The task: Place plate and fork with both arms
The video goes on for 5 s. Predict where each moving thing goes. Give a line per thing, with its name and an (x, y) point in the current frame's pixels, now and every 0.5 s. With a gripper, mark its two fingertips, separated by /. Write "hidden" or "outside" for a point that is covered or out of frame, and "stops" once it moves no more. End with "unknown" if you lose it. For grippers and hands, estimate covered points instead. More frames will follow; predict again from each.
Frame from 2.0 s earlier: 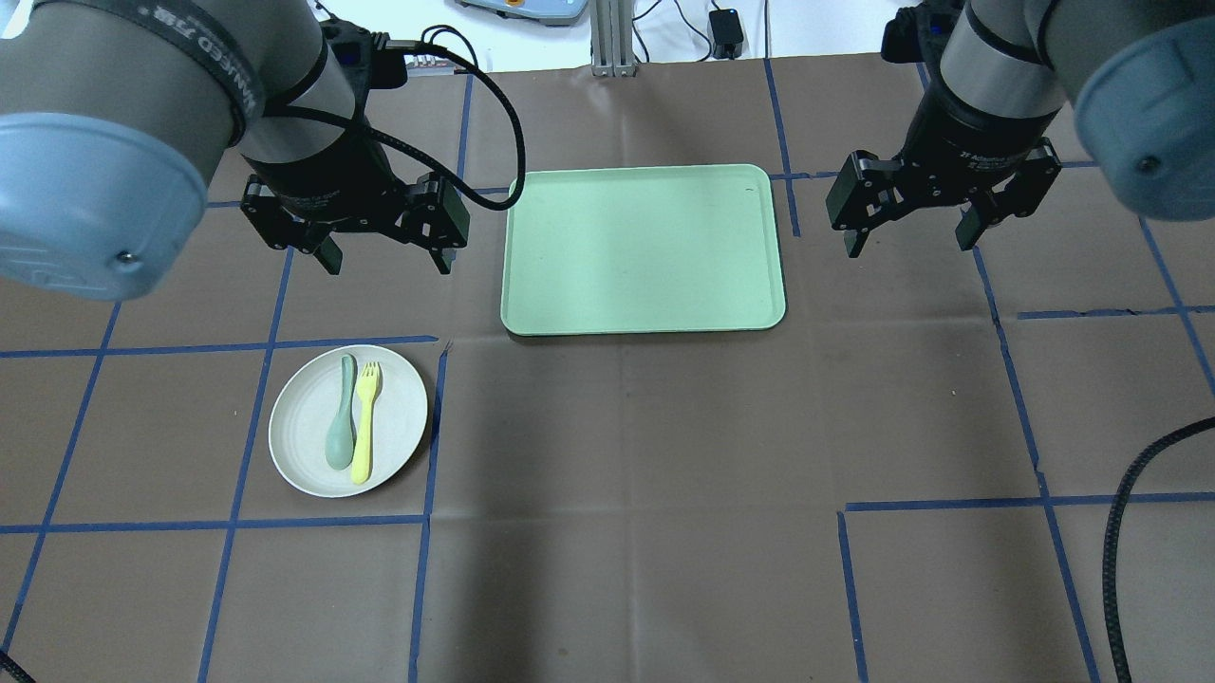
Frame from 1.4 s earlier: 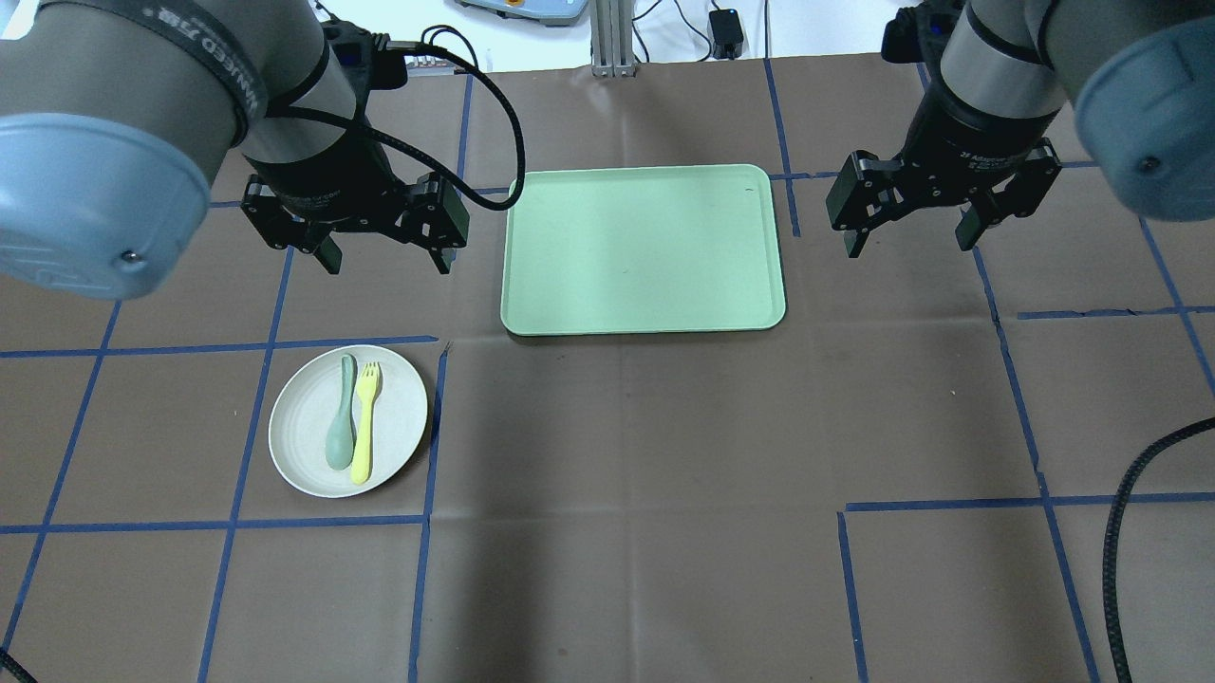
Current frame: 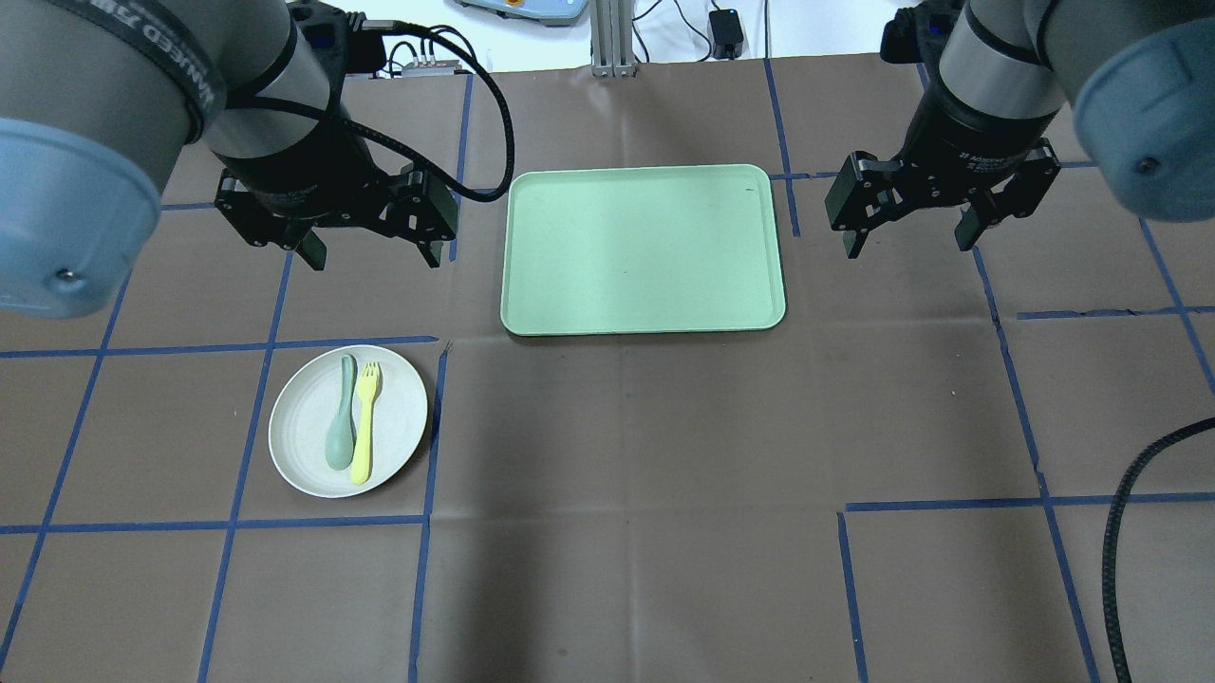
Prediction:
white round plate: (347, 421) (347, 421) (347, 421) (347, 421) (347, 421) (347, 421) (347, 421) (347, 421) (350, 420) (354, 412) (368, 373)
yellow plastic fork: (364, 423) (364, 423) (364, 423) (364, 423) (364, 423) (364, 423) (364, 423) (364, 423) (367, 422) (374, 407) (390, 369)
pale green spoon: (342, 414) (342, 414) (342, 414) (342, 414) (342, 414) (342, 414) (342, 414) (342, 414) (344, 414) (349, 408) (366, 371)
robot's left gripper: (327, 261)/(431, 257) (311, 335)/(400, 336) (232, 366)/(309, 371) (221, 401)/(285, 398) (235, 418)/(287, 408) (248, 420)/(289, 411) (256, 421)/(289, 413) (265, 421)/(288, 416) (274, 419)/(289, 415) (281, 413)/(284, 412) (294, 379)/(296, 379)

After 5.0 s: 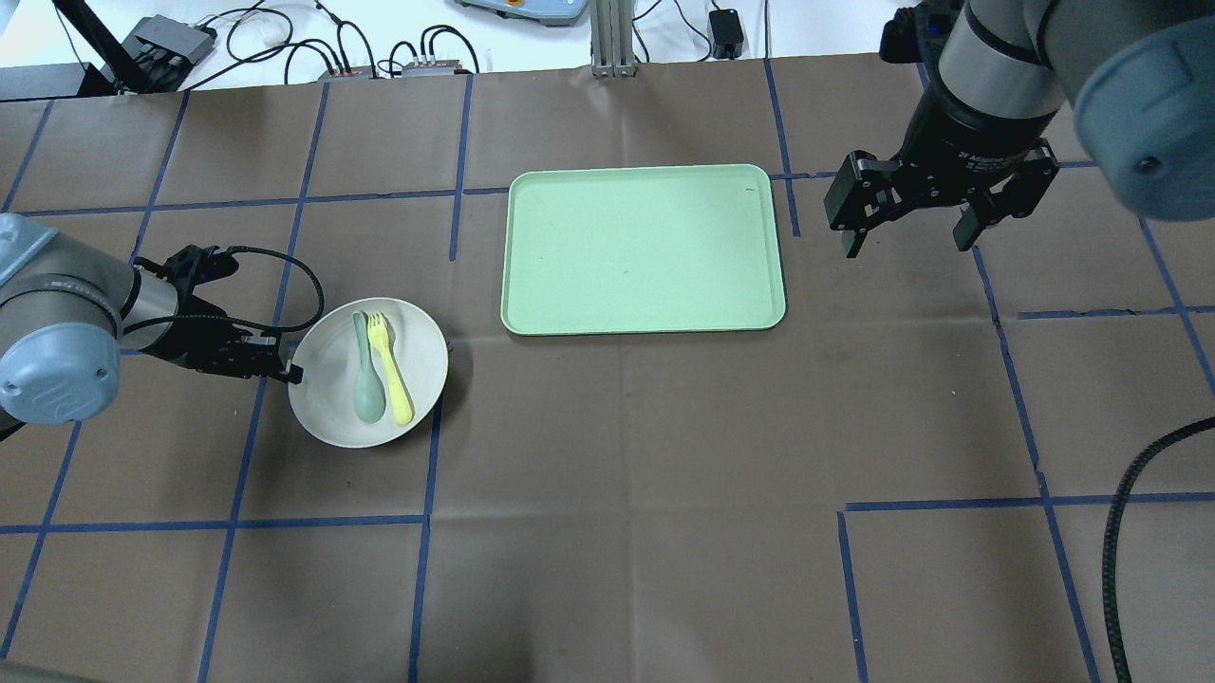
white round plate: (368, 372) (406, 319) (543, 241) (619, 223) (637, 230) (636, 238) stops
yellow plastic fork: (391, 368) (427, 317) (556, 243) (629, 226) (647, 235) (645, 242) stops
pale green spoon: (366, 370) (402, 315) (534, 241) (609, 223) (628, 231) (626, 240) stops
robot's left gripper: (295, 377)/(297, 376) (354, 294)/(356, 293) (476, 227)/(478, 227) (560, 210)/(562, 210) (565, 221)/(567, 221) (563, 229)/(565, 228) (562, 231)/(565, 230) (540, 224)/(577, 222) (466, 203)/(536, 206) (375, 215)/(467, 224) (333, 272)/(432, 283)
robot's right gripper: (852, 248)/(954, 243) (852, 248)/(954, 243) (852, 248)/(954, 243) (852, 248)/(954, 243) (852, 248)/(953, 243) (851, 248)/(953, 243) (852, 248)/(953, 243) (852, 248)/(953, 243) (851, 249)/(953, 244) (853, 244)/(954, 239) (818, 196)/(912, 189)

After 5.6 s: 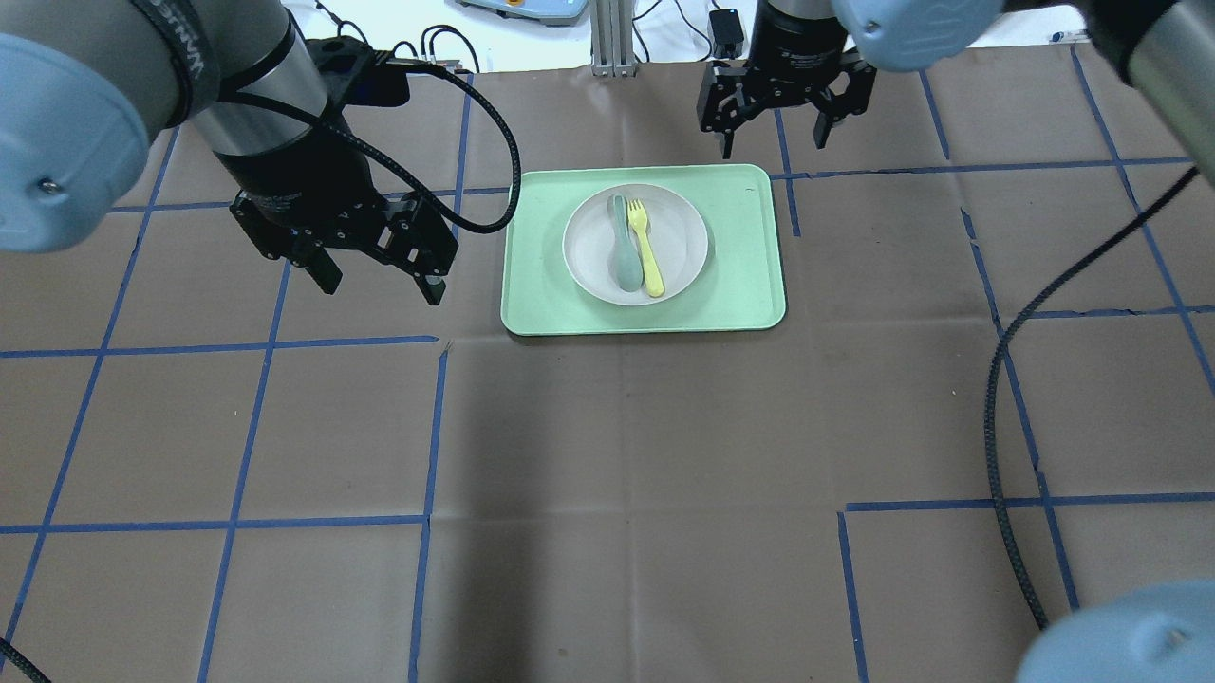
robot's left gripper: (338, 291)/(432, 300) (323, 299)/(417, 304) (275, 294)/(372, 299) (241, 295)/(343, 302) (239, 296)/(342, 296) (252, 298)/(354, 295) (257, 300)/(357, 297) stops
robot's right gripper: (697, 142)/(778, 134) (643, 160)/(715, 154) (639, 191)/(705, 187) (645, 220)/(679, 217) (645, 244)/(676, 241) (642, 252)/(673, 249) (641, 258)/(671, 255) (642, 258)/(670, 255) (644, 257)/(670, 255) stops

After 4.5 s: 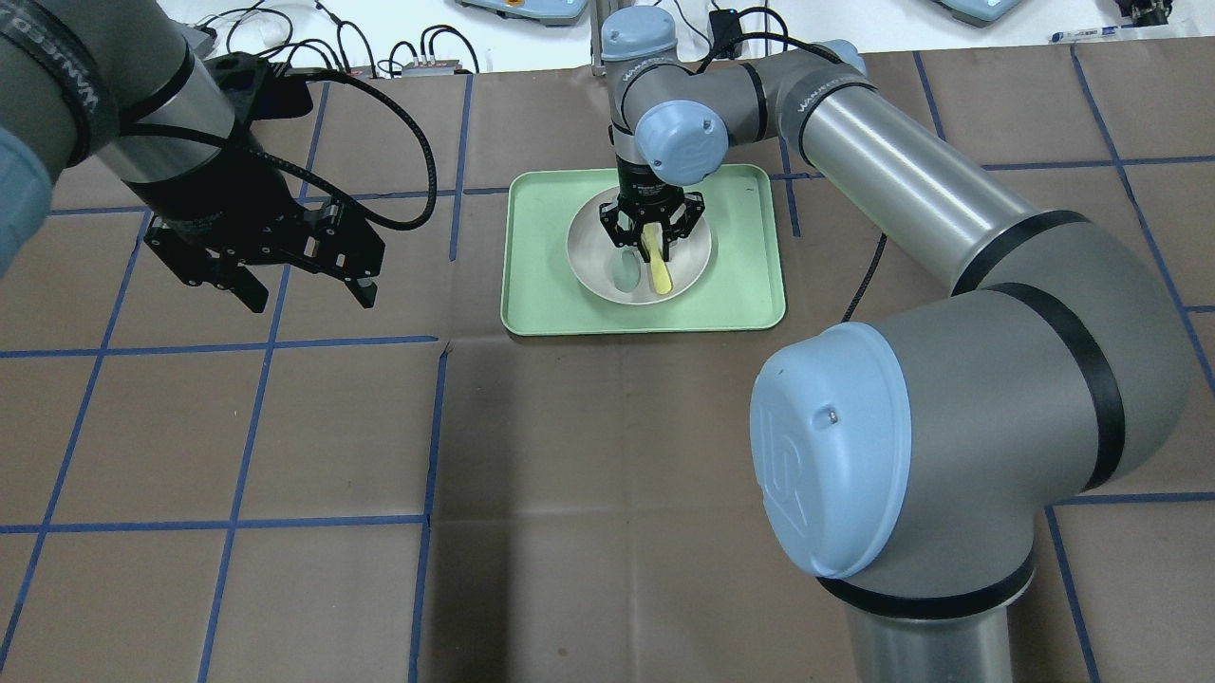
yellow plastic fork: (653, 247) (652, 245) (653, 241) (650, 223) (672, 216) (707, 215) (738, 217) (750, 233) stops
robot's right gripper: (647, 258)/(669, 256) (652, 255)/(663, 254) (652, 248)/(658, 248) (649, 231)/(655, 231) (658, 208)/(664, 208) (718, 208)/(725, 208) (744, 231)/(750, 231) (748, 243)/(754, 243) (741, 240)/(758, 240) (734, 208)/(796, 206) (802, 173)/(879, 166)

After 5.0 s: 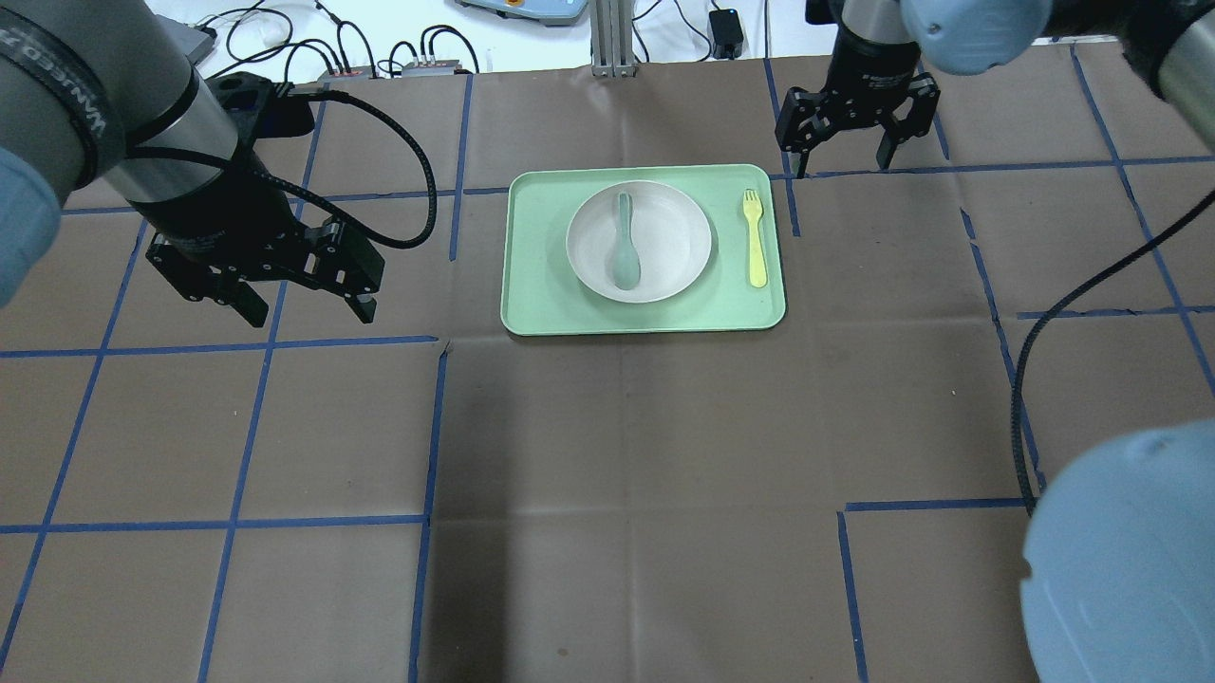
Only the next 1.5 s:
robot's right gripper: (805, 173)/(882, 166) (857, 209)/(950, 201) (871, 232)/(972, 224) (871, 244)/(972, 236)

